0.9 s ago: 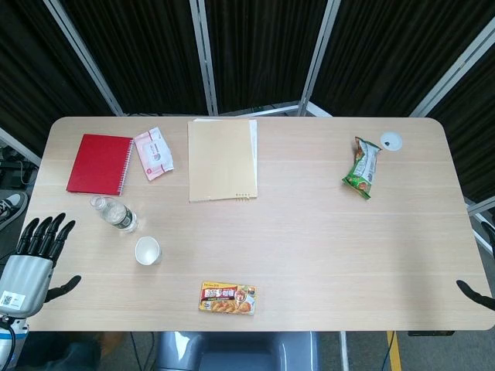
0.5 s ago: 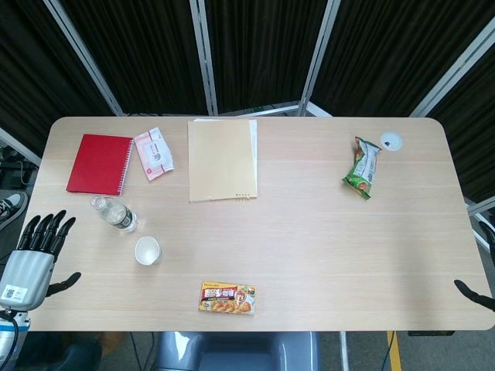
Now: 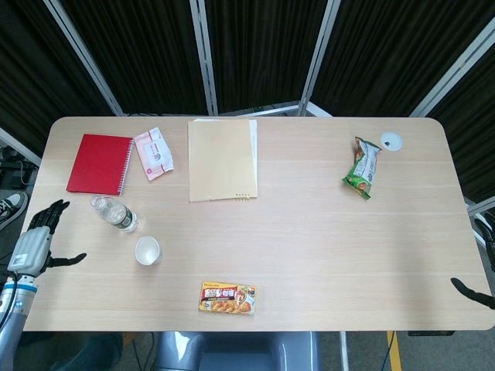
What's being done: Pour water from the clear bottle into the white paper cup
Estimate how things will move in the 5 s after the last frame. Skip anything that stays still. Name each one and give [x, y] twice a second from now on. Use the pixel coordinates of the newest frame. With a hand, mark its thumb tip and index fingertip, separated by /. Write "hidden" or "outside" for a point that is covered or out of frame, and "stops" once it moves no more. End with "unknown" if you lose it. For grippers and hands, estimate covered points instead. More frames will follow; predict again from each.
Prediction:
clear plastic water bottle: [116, 214] [116, 214] [117, 214] [118, 214] [117, 213] [116, 210] [117, 206] [110, 212] [100, 223] [96, 222] [96, 219]
left robot hand: [85, 254]/[69, 202] [108, 232]/[85, 187] [125, 229]/[104, 187] [136, 226]/[119, 189] [134, 220]/[127, 198] [132, 213]/[133, 203] [133, 212]/[134, 200] [121, 223]/[124, 204] [102, 236]/[111, 211] [96, 234]/[108, 209] [97, 232]/[110, 207]

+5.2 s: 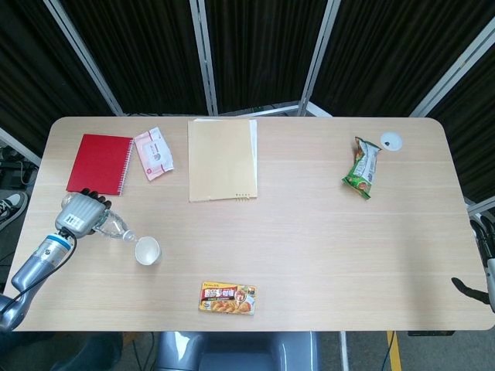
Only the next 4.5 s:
clear plastic water bottle: [96, 217] [99, 216] [99, 216] [105, 209] [122, 197] [132, 199] [132, 202] [135, 206] stops
left robot hand: [96, 231]/[110, 206] [99, 229]/[114, 204] [99, 230]/[114, 204] [118, 220]/[121, 203] [139, 204]/[142, 194] [148, 202]/[150, 195] [148, 206]/[148, 194] [150, 210]/[145, 187] [143, 212]/[128, 175] [122, 216]/[107, 172]
right robot hand: [452, 279]/[471, 221] [452, 279]/[472, 221] [452, 279]/[472, 221] [451, 279]/[468, 221] [450, 280]/[465, 222] [448, 281]/[463, 223] [447, 281]/[461, 224] [446, 281]/[460, 224] [447, 281]/[462, 223] [448, 281]/[465, 223]

